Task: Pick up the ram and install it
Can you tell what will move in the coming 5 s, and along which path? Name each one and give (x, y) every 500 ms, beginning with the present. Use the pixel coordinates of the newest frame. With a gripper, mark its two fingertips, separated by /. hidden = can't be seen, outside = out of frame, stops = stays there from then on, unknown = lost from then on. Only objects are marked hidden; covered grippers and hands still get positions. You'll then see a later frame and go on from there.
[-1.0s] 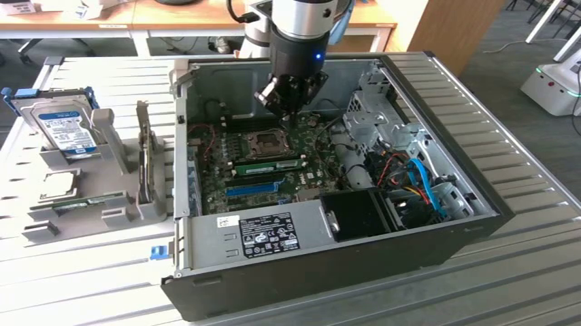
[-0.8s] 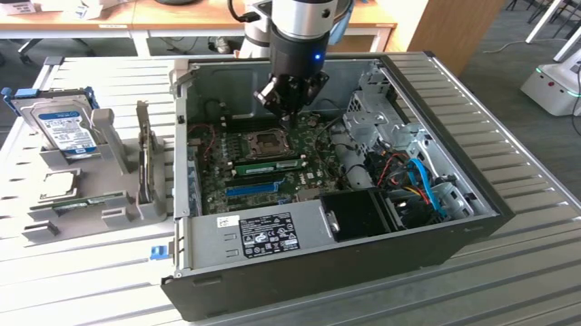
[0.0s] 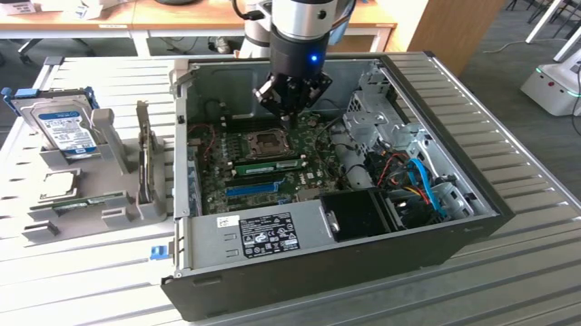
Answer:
robot gripper: (287, 128)/(293, 128) (287, 129)/(294, 128) (288, 130)/(294, 129) (287, 131)/(293, 130) (284, 131)/(290, 130) (280, 131)/(287, 130) (277, 132)/(283, 131) stops

